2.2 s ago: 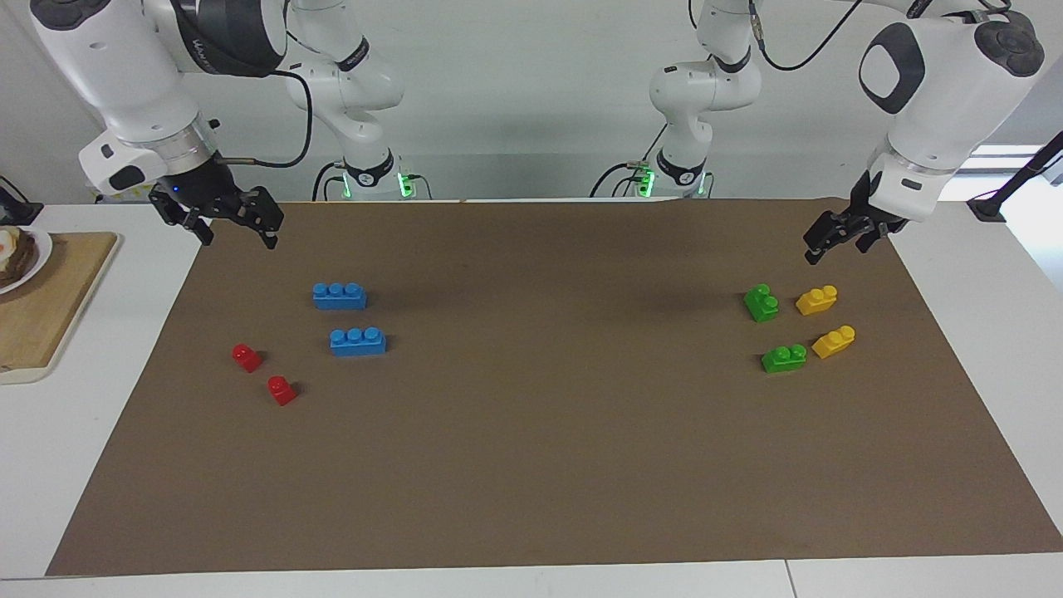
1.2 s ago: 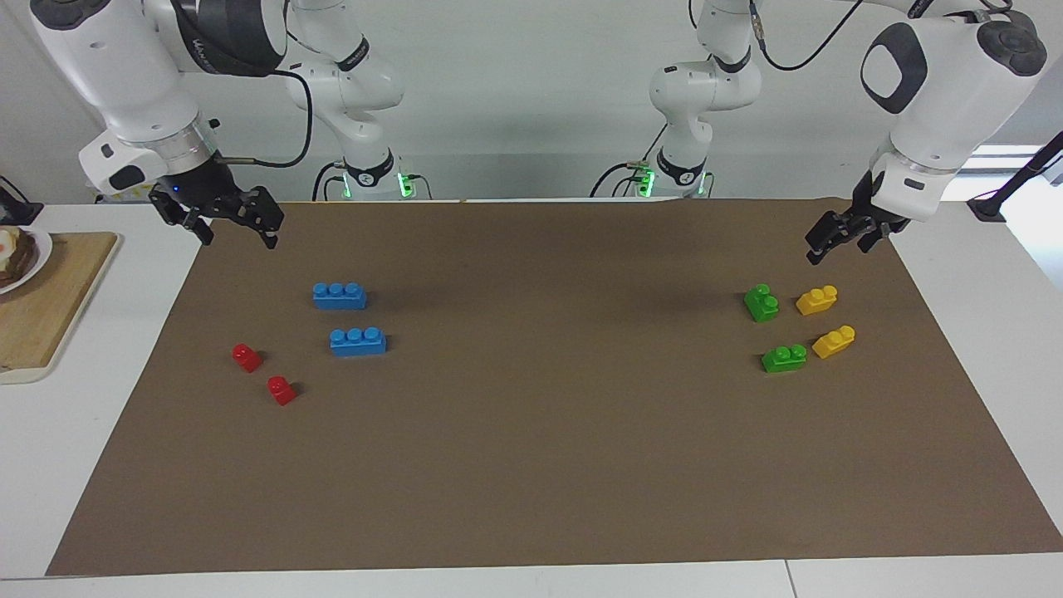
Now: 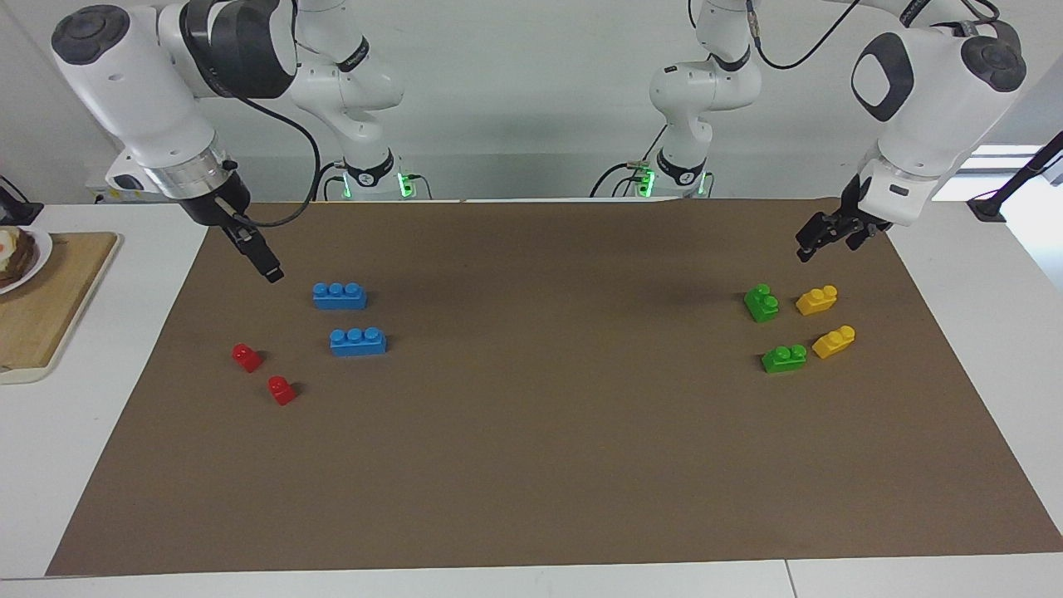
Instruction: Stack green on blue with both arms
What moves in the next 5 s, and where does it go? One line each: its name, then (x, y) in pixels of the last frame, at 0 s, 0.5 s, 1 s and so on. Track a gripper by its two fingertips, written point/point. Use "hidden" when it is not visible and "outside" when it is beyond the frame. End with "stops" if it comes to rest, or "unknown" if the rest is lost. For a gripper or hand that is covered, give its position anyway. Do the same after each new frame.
green two-stud brick: (761, 302) (761, 302) (761, 302) (761, 302) (761, 302) (761, 302) (763, 304) (764, 306) (764, 307) (776, 295) (786, 277)
robot's left gripper: (806, 257)/(851, 245) (778, 271)/(819, 260) (764, 284)/(802, 272) (753, 293)/(790, 282) (749, 302)/(783, 292) (748, 307)/(778, 299) (753, 307)/(768, 304) (756, 309)/(770, 305) (756, 310)/(769, 307) (767, 297)/(780, 293) (783, 271)/(796, 264)
robot's right gripper: (248, 243)/(275, 276) (284, 261)/(289, 303) (294, 290)/(290, 334) (315, 308)/(311, 350) (329, 314)/(325, 356) (334, 315)/(333, 356) (343, 317)/(343, 356) (346, 320)/(346, 359) (340, 320)/(339, 359) (347, 330)/(345, 356) (349, 338)/(348, 352)

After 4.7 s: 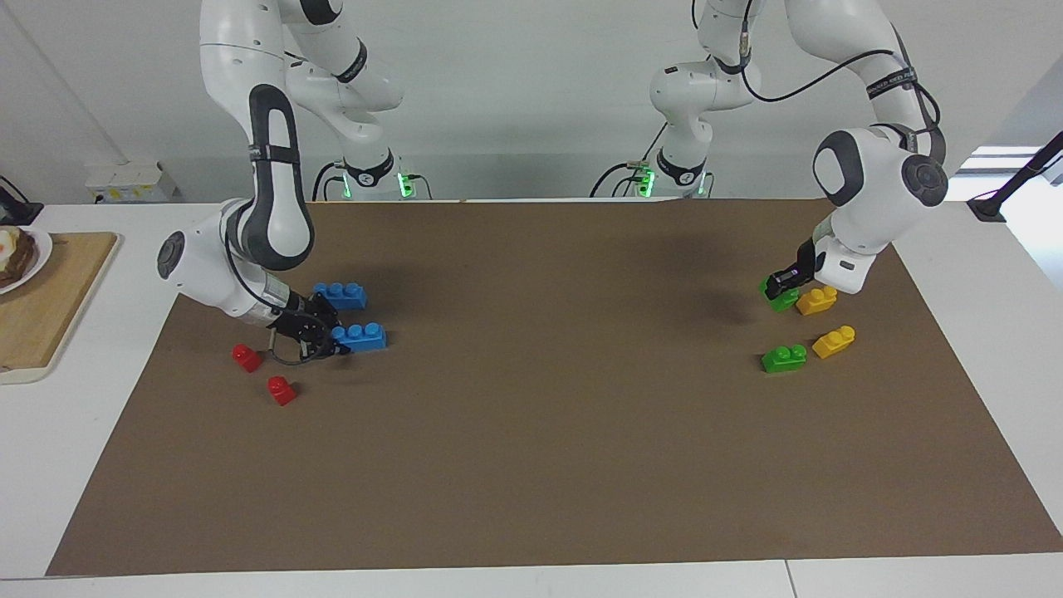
blue three-stud brick: (359, 337) (359, 337) (435, 340) (509, 337) (550, 342) (559, 343) stops
green two-stud brick: (779, 292) (790, 267) (763, 254) (740, 260) (703, 289) (678, 304) (654, 312) (618, 320) (591, 334) (579, 331) (572, 331)
robot's left gripper: (772, 295)/(785, 290) (785, 254)/(797, 246) (762, 251)/(771, 241) (732, 273)/(738, 261) (704, 299)/(705, 285) (679, 317)/(677, 302) (650, 325)/(647, 310) (618, 328)/(613, 313) (595, 344)/(590, 329) (582, 343)/(576, 328) (573, 341)/(569, 326)
robot's right gripper: (348, 336)/(347, 352) (349, 341)/(349, 355) (409, 345)/(409, 360) (511, 336)/(511, 350) (542, 342)/(541, 356) stops

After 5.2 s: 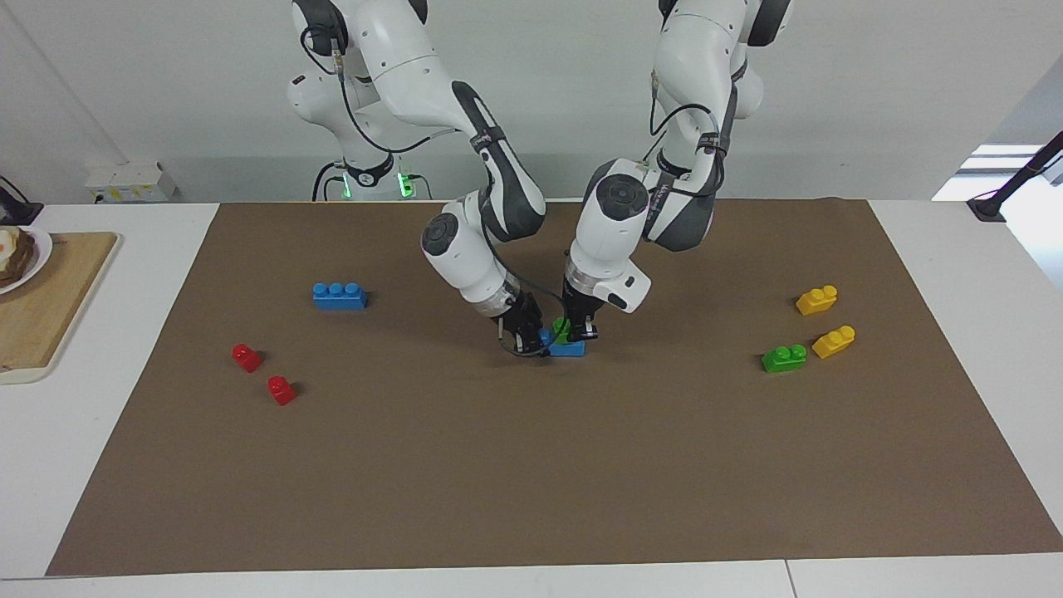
robot's left gripper: (572, 340)/(568, 326) (571, 339)/(567, 324) (570, 339)/(567, 325) (584, 348)/(577, 311) (597, 349)/(588, 309) (586, 343)/(579, 307) (595, 339)/(589, 298) (729, 290)/(733, 249) (801, 271)/(830, 245) (795, 263)/(836, 246) (790, 263)/(832, 248)
robot's right gripper: (546, 341)/(546, 354) (546, 341)/(546, 354) (546, 341)/(546, 354) (546, 341)/(546, 354) (546, 341)/(546, 354) (537, 335)/(535, 368) (522, 339)/(517, 377) (464, 340)/(458, 382) (389, 337)/(406, 370) (314, 320)/(359, 335) (253, 267)/(312, 272)

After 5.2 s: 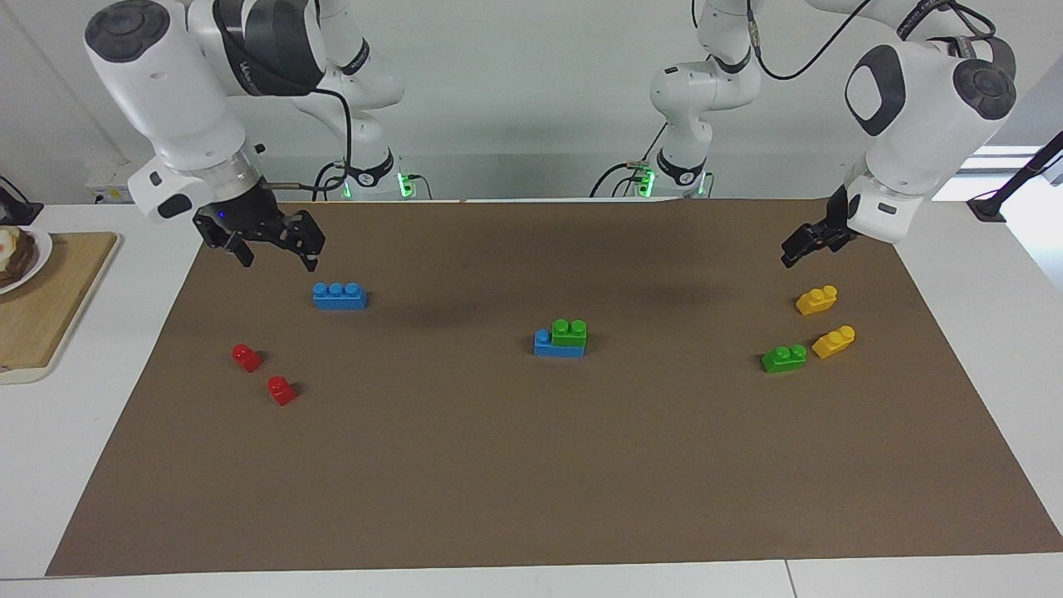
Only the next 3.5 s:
robot's left gripper: (790, 261)/(832, 246) (790, 258)/(833, 244) (777, 257)/(823, 245) (787, 254)/(837, 249) (788, 255)/(839, 252) (788, 256)/(840, 254) (794, 249)/(846, 247) (805, 228)/(859, 226)
robot's right gripper: (247, 245)/(307, 248) (216, 232)/(276, 235) (217, 232)/(277, 235) (211, 227)/(272, 231) (183, 220)/(244, 227) stops

